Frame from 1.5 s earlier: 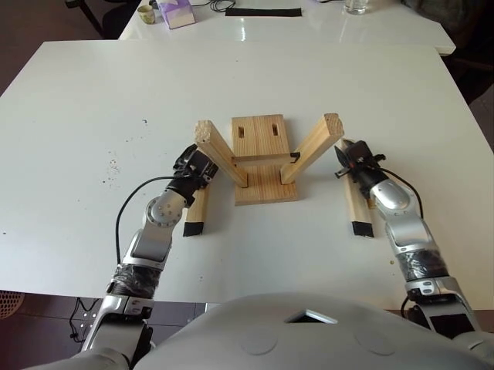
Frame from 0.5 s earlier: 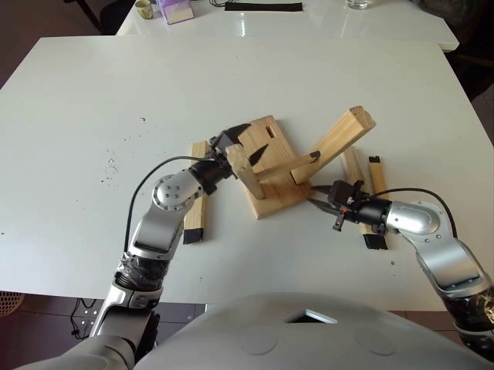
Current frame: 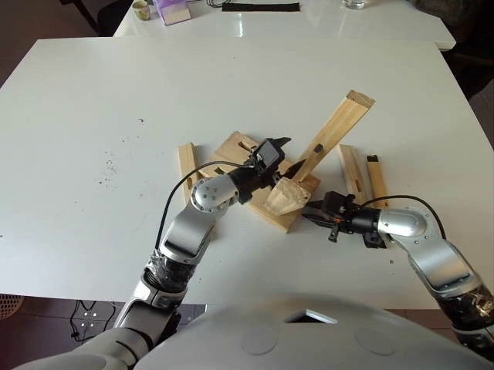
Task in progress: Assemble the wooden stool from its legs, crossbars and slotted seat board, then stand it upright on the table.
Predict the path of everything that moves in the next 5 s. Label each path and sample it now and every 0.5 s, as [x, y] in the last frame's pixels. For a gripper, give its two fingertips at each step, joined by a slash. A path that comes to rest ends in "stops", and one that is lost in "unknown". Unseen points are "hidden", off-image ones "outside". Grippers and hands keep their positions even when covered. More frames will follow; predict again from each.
wooden stool seat with two legs: [279, 174] [280, 174] [280, 174] [280, 172] [276, 164] [273, 156] [274, 158] stops
left gripper: [291, 139]/[306, 159] [266, 133]/[281, 150] [242, 127]/[256, 141] [224, 123]/[236, 136] [230, 127]/[239, 144] [236, 132]/[242, 153] [203, 142]/[213, 161] [169, 152]/[184, 169] [146, 159]/[164, 175] [161, 156]/[178, 171] [176, 152]/[193, 167]
right gripper: [301, 214]/[305, 203] [292, 222]/[295, 211] [283, 230]/[286, 219] [278, 231]/[280, 220] [290, 205]/[293, 194] [302, 179]/[306, 169] [330, 176]/[336, 168] [358, 173]/[367, 167] [379, 172]/[390, 166] [375, 174]/[388, 168] [371, 177]/[385, 170]

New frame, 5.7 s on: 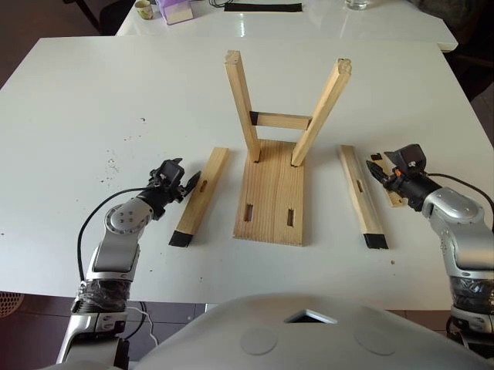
short wooden crossbar with black tip: [387, 180] [387, 180] [387, 180] [387, 181] [386, 182] [385, 183] [383, 183] [385, 183] [405, 147] [410, 55] [352, 76]
left gripper: [183, 159]/[201, 171] [174, 160]/[194, 171] [171, 163]/[191, 173] [171, 161]/[190, 172] [170, 159]/[189, 172] [172, 158]/[190, 171] [173, 159]/[191, 172] [173, 160]/[191, 173] [163, 125]/[184, 139] [211, 49]/[229, 75] [272, 33]/[282, 65]
right gripper: [366, 160]/[384, 152] [367, 176]/[386, 166] [369, 170]/[389, 161] [371, 173]/[391, 165] [372, 176]/[392, 169] [378, 178]/[398, 173] [377, 183]/[398, 180] [378, 187]/[394, 183] [398, 151]/[414, 147] [411, 73]/[425, 62] [359, 92]/[364, 73]

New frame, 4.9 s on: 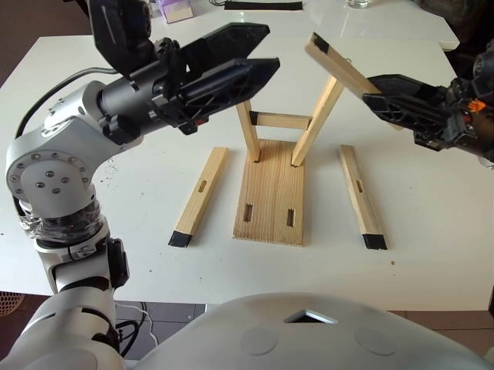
short wooden crossbar with black tip: [357, 82] [334, 55] [297, 77] [282, 85] [251, 99] [197, 143] [161, 213] [180, 215] [190, 168] [189, 173] [189, 177]
left gripper: [269, 29]/[279, 62] [284, 53]/[293, 78] [309, 54]/[317, 84] [309, 63]/[314, 85] [276, 83]/[279, 100] [216, 132]/[219, 150] [175, 204]/[174, 220] [199, 207]/[199, 224] [208, 160]/[211, 175] [207, 166]/[208, 180] [206, 171]/[206, 186]
right gripper: [362, 96]/[367, 78] [347, 76]/[351, 55] [311, 99]/[319, 75] [296, 108]/[306, 84] [302, 112]/[311, 90] [324, 117]/[334, 100] [340, 129]/[353, 116] [337, 132]/[351, 118] [333, 136]/[347, 121] [328, 139]/[342, 124] [323, 142]/[337, 128]

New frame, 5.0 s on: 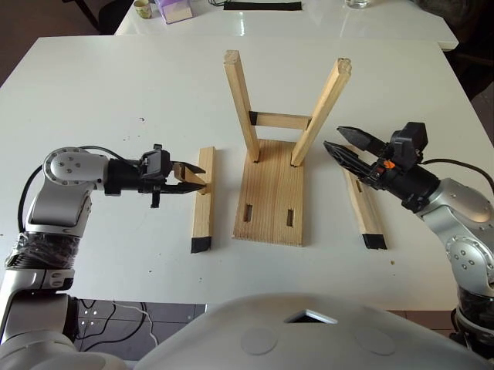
slotted wooden leg with black end: [204, 199] [205, 199] [211, 194] [213, 195] [212, 194] [211, 194] [213, 192] stops
short wooden crossbar with black tip: [189, 177] [195, 177] [201, 172] [204, 173] [201, 173] [199, 173] [202, 171] stops
left gripper: [206, 171]/[206, 186] [211, 171]/[211, 185] [217, 166]/[218, 180] [215, 168]/[223, 188] [216, 145]/[225, 164] [216, 121]/[226, 140] [217, 113]/[227, 129] [212, 90]/[222, 105] [208, 57]/[220, 72] [222, 108]/[232, 117] [216, 38]/[232, 60]
right gripper: [323, 142]/[337, 128] [320, 144]/[333, 130] [317, 150]/[330, 136] [315, 152]/[326, 136] [314, 153]/[325, 136] [313, 154]/[324, 136] [312, 158]/[323, 142] [311, 161]/[322, 146] [310, 159]/[321, 143] [316, 152]/[328, 138] [326, 150]/[338, 135]

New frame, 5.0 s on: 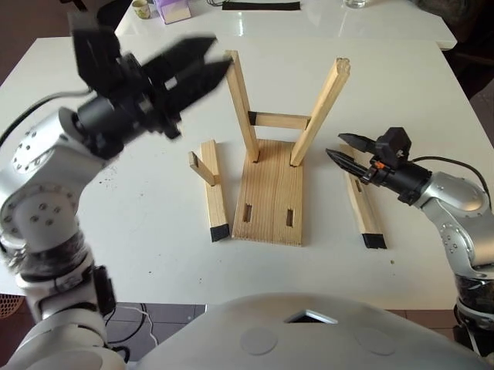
wooden stool seat with two legs: [276, 162] [276, 163] [276, 163] [290, 208] [293, 209] [290, 197] [287, 186] [283, 175] [279, 173] stops
slotted wooden leg with black end: [215, 190] [216, 190] [216, 190] [202, 189] [202, 189] [202, 189] [202, 189] [202, 189] [202, 189] [206, 188] [210, 187]
short wooden crossbar with black tip: [202, 168] [205, 168] [208, 168] [191, 165] [191, 165] [191, 165] [191, 165] [191, 165] [191, 165] [198, 165] [205, 166]
left gripper: [216, 38]/[232, 60] [222, 125]/[234, 144] [227, 213]/[236, 228] [201, 186]/[209, 202] [208, 195]/[215, 210] [218, 194]/[226, 210] [228, 193]/[236, 209] [237, 193]/[245, 210] [204, 184]/[215, 202] [185, 183]/[201, 199] [191, 187]/[208, 201]
right gripper: [326, 150]/[338, 135] [339, 151]/[353, 137] [353, 152]/[367, 140] [359, 150]/[376, 139] [367, 220]/[383, 207] [350, 206]/[363, 193] [332, 192]/[344, 179] [318, 174]/[328, 161] [343, 178]/[356, 167] [366, 179]/[382, 170] [368, 171]/[385, 162]

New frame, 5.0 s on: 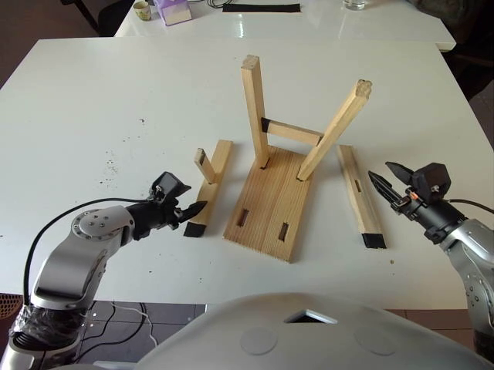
slotted wooden leg with black end: [210, 187] [209, 180] [214, 175] [208, 165] [210, 163] [208, 161] [208, 160] [191, 149] [194, 17] [303, 17] [348, 48]
short wooden crossbar with black tip: [205, 166] [204, 160] [212, 155] [218, 155] [218, 153] [203, 141] [200, 139] [178, 128] [103, 19] hidden [306, 5]
left gripper: [191, 187]/[208, 201] [186, 173]/[200, 190] [191, 171]/[205, 187] [195, 175]/[209, 190] [195, 170]/[208, 185] [189, 166]/[206, 184] [194, 163]/[211, 178] [178, 156]/[195, 164] [176, 57]/[201, 64] [282, 24]/[313, 41] [306, 66]/[333, 95]
right gripper: [368, 171]/[385, 162] [364, 170]/[381, 162] [358, 167]/[374, 158] [357, 168]/[373, 158] [355, 168]/[370, 158] [353, 172]/[369, 162] [350, 172]/[365, 162] [367, 157]/[383, 147] [415, 69]/[432, 54] [343, 68]/[346, 39] [337, 89]/[343, 62]

